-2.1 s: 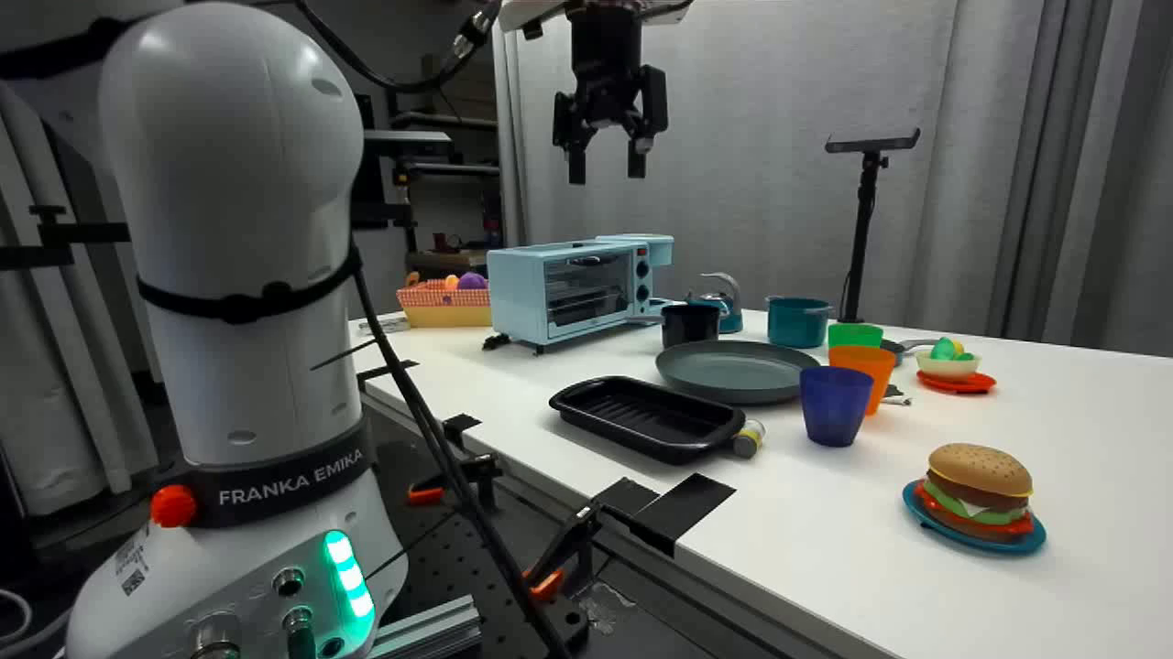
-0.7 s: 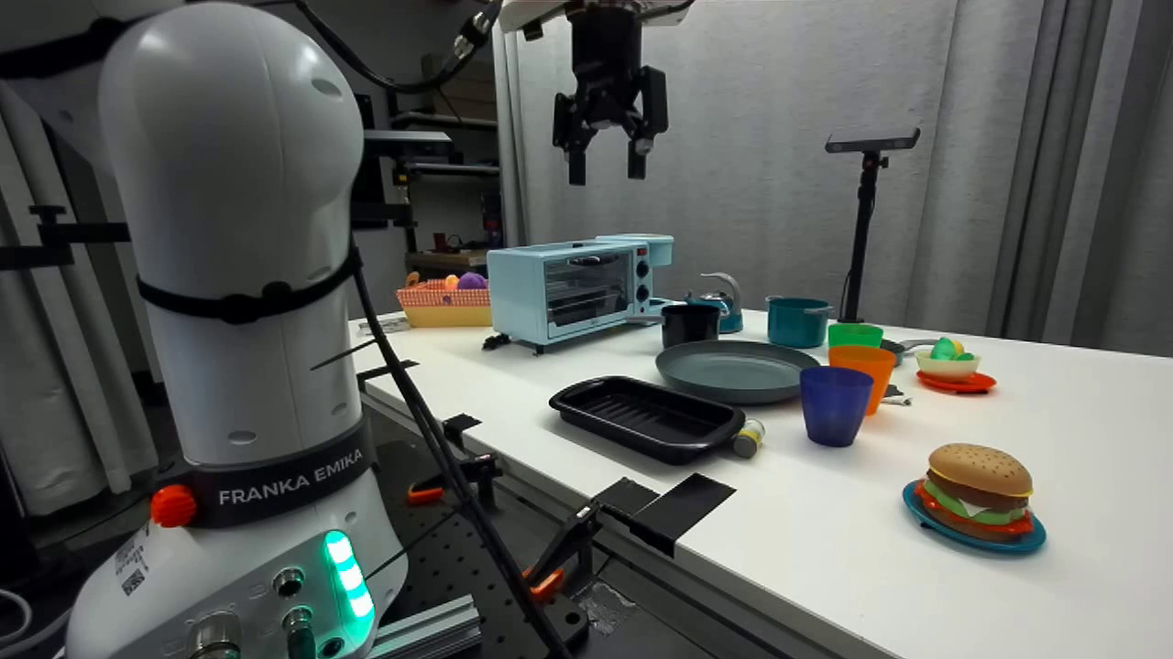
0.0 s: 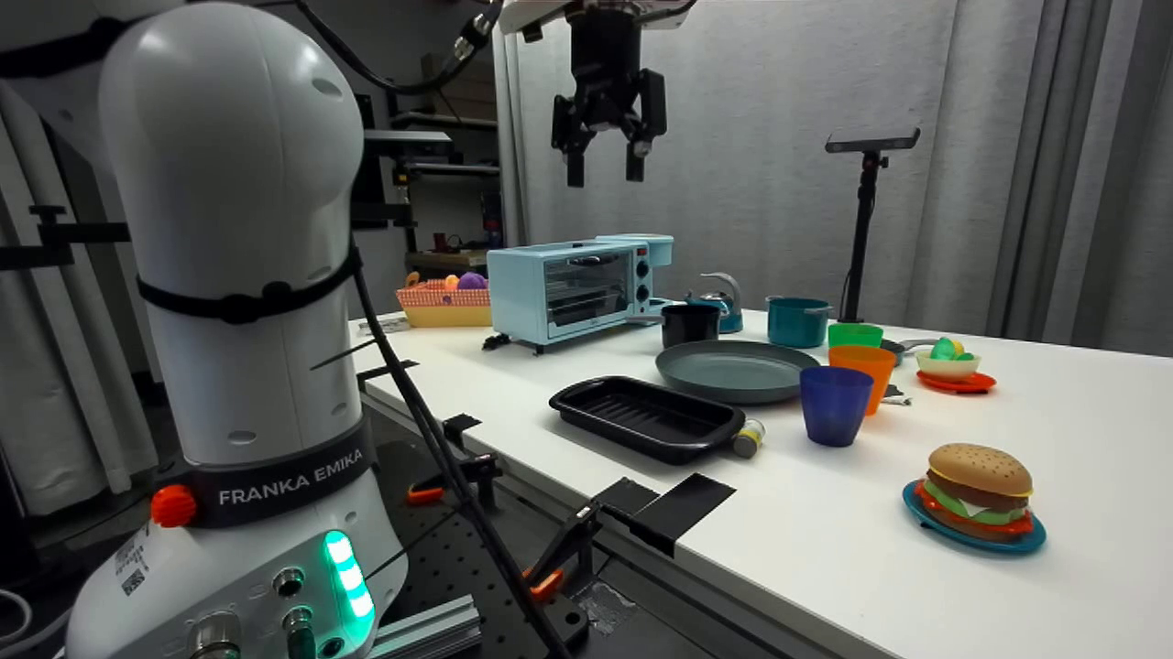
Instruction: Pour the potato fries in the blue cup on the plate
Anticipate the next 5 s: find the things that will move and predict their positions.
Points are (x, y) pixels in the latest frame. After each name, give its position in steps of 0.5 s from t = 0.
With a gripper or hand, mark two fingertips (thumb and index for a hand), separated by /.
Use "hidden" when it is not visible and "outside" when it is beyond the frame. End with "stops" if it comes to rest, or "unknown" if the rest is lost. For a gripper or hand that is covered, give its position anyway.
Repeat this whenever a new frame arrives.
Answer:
human hand: outside outside outside outside outside outside outside outside outside (2, 344)/(59, 364) (14, 352)/(78, 379)
gripper: (636, 179)/(581, 187) (636, 179)/(581, 187) (636, 179)/(581, 187) (636, 179)/(581, 187) (663, 182)/(604, 196) (722, 204)/(661, 214) (771, 226)/(707, 233) (828, 242)/(760, 246) (855, 246)/(784, 251) (866, 250)/(795, 257) (907, 259)/(834, 266)

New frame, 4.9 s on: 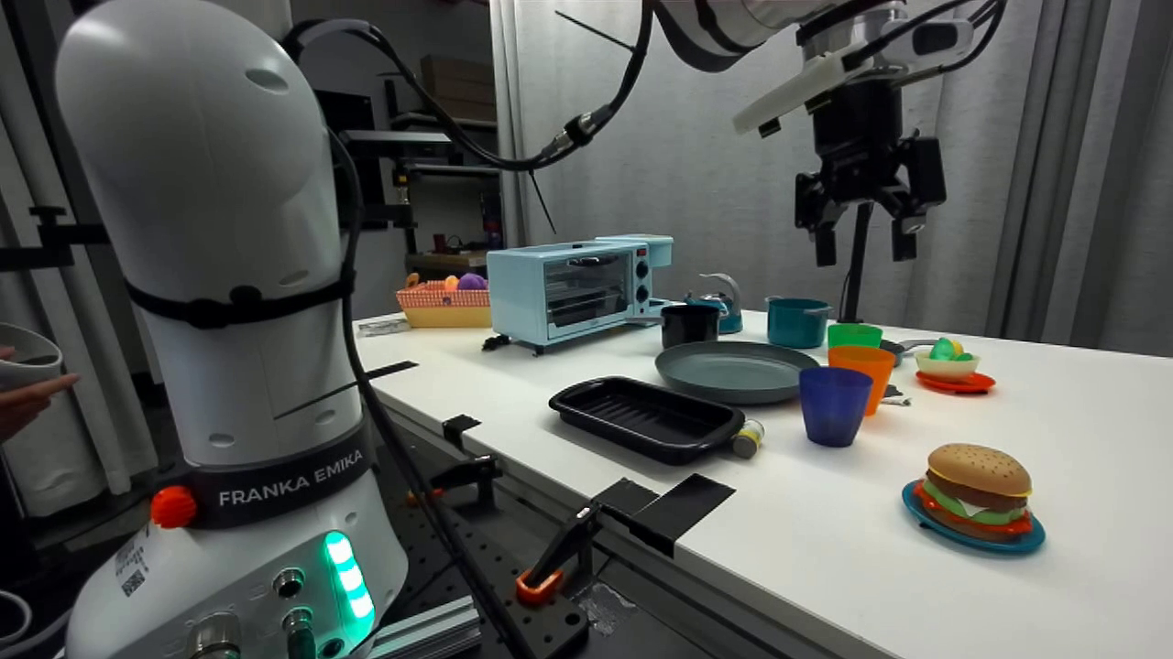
blue cup: (836, 405) (836, 405) (836, 405) (836, 405) (836, 405) (836, 405) (836, 405) (836, 405) (840, 406) (850, 408) (861, 401)
human hand: (13, 350)/(77, 377) (22, 370)/(84, 391) (31, 390)/(92, 405) (4, 395)/(57, 414) (0, 416)/(43, 432) (0, 426)/(42, 442) (1, 431)/(48, 445) (8, 436)/(57, 450) (18, 436)/(64, 452) (25, 438)/(69, 455) (25, 422)/(63, 439)
gripper: (905, 256)/(832, 264) (924, 278)/(850, 283) (937, 297)/(864, 299) (923, 311)/(856, 308) (921, 332)/(854, 326) (922, 359)/(855, 350) (921, 371)/(853, 361) (916, 388)/(849, 376) (918, 395)/(851, 382) (908, 400)/(867, 393) (904, 392)/(902, 392)

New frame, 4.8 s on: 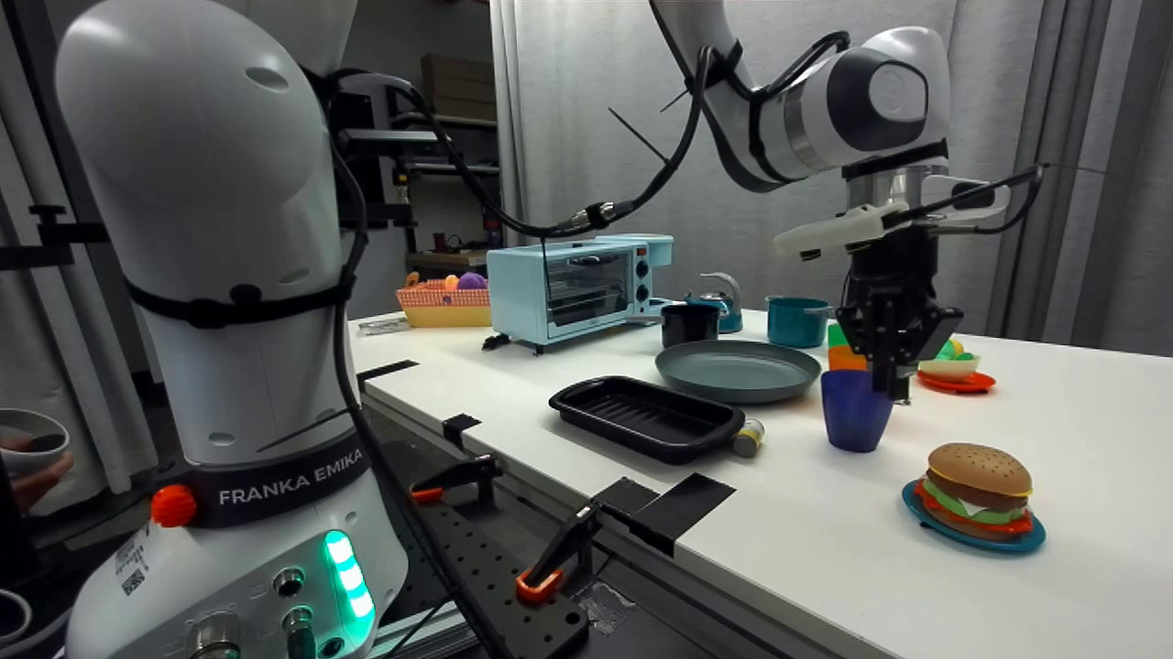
blue cup: (856, 410) (868, 388) (879, 367) (881, 346) (844, 330) (807, 314) (798, 313) (796, 315) (794, 316) (804, 305) (805, 290)
human hand: (29, 439)/(71, 458) (19, 395)/(50, 411) (8, 350)/(30, 365) (1, 312)/(17, 324) (7, 295)/(38, 305) (13, 278)/(60, 286) (15, 271)/(65, 278) (15, 267)/(66, 274) (15, 262)/(68, 270) (7, 270)/(47, 278) outside
gripper: (901, 397)/(885, 394) (916, 388)/(913, 387) (921, 372)/(918, 372) (916, 305)/(913, 305) (872, 276)/(869, 276) (827, 277)/(824, 278) (804, 273)/(802, 274) (810, 284)/(807, 285) (808, 282)/(806, 283) (810, 264)/(808, 266) (802, 264)/(801, 266)

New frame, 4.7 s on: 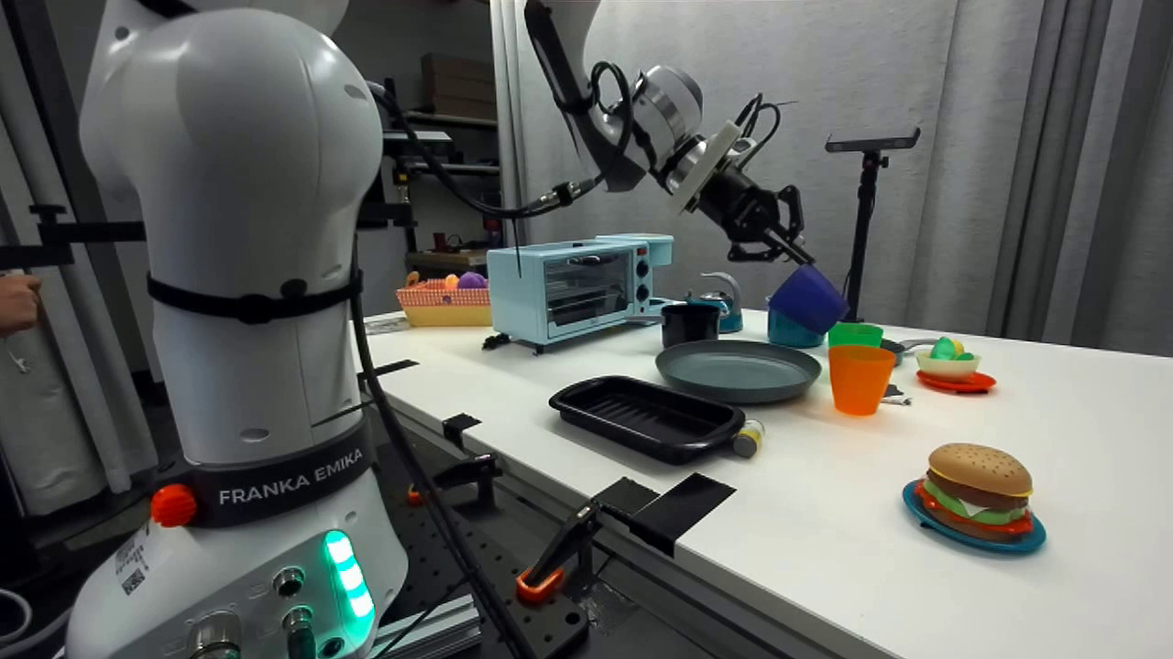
blue cup: (808, 300) (803, 285) (798, 270) (795, 254) (805, 234) (807, 223) (808, 213) (804, 220) (801, 227) (790, 247) (771, 277)
yellow potato fry: hidden hidden hidden hidden hidden hidden (725, 370) (716, 375) (707, 380) stops
yellow potato fry: hidden hidden hidden hidden hidden hidden (754, 312) (743, 331) (733, 350) (728, 361) (728, 361)
yellow potato fry: hidden hidden hidden hidden hidden hidden (760, 279) (754, 314) (749, 348) (746, 366) (746, 366)
gripper: (811, 261)/(809, 263) (791, 265)/(790, 267) (772, 242)/(771, 244) (776, 223)/(776, 225) (779, 206)/(778, 209) (778, 193)/(778, 196) (777, 184)/(777, 186) (776, 183)/(777, 185) (775, 192)/(775, 194) (766, 216)/(766, 219) (748, 251)/(748, 253)

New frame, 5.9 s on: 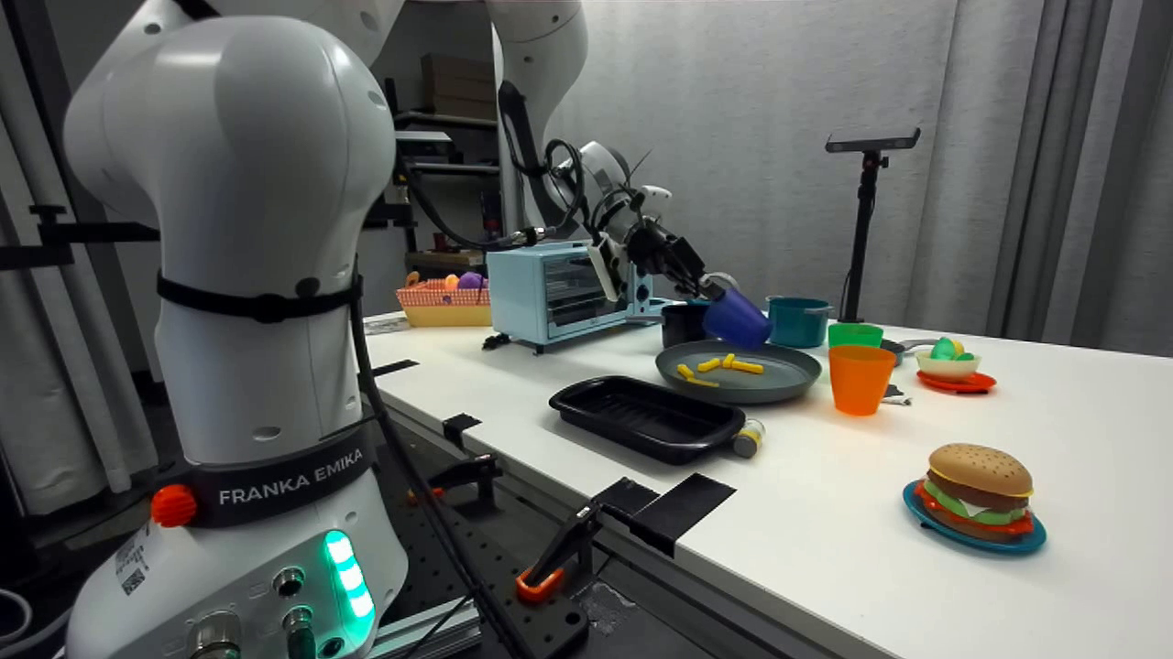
blue cup: (735, 318) (750, 312) (794, 257) (867, 185) (890, 210) (887, 283) (885, 323) (883, 337) (880, 363) (892, 376) (893, 382)
human hand: outside outside outside outside outside (53, 335)/(92, 362) (42, 352)/(82, 378) (23, 384)/(65, 408) (12, 399)/(53, 424) (4, 419)/(44, 440) (6, 429)/(47, 448)
gripper: (721, 294)/(721, 296) (724, 301)/(724, 302) (775, 232)/(775, 233) (845, 143)/(845, 144) (914, 157)/(913, 158) (893, 258)/(892, 259) (892, 285)/(890, 285) (894, 303)/(892, 303) (891, 333)/(890, 333) (902, 348)/(901, 348) (910, 357)/(908, 356)

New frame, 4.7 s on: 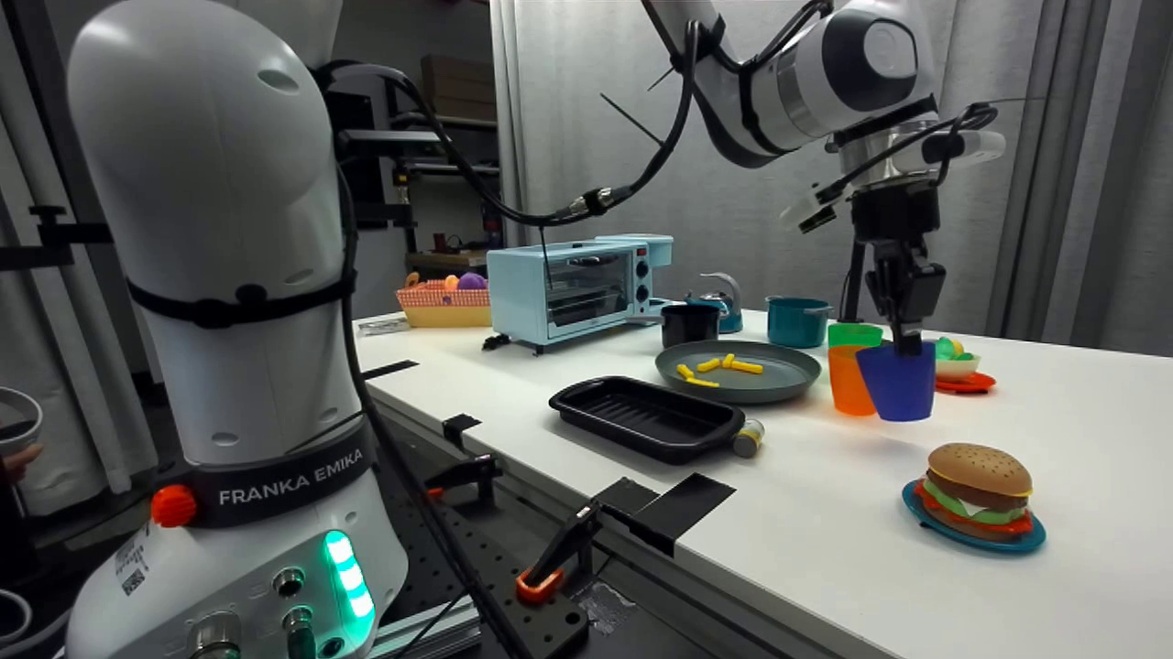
blue cup: (898, 381) (888, 383) (874, 394) stops
human hand: (0, 428)/(40, 447) (11, 430)/(51, 449) (13, 432)/(55, 452) (11, 427)/(70, 450) (1, 386)/(59, 394) (0, 324)/(40, 333) (0, 276)/(15, 286) outside outside outside outside
gripper: (912, 353)/(910, 353) (901, 359)/(900, 359) (886, 372)/(885, 371) (889, 381)/(877, 373) (903, 370)/(871, 355) (916, 327)/(871, 321) (857, 288)/(814, 287) (785, 276)/(743, 279) (760, 276)/(711, 289) (747, 268)/(696, 285) (747, 269)/(696, 286)

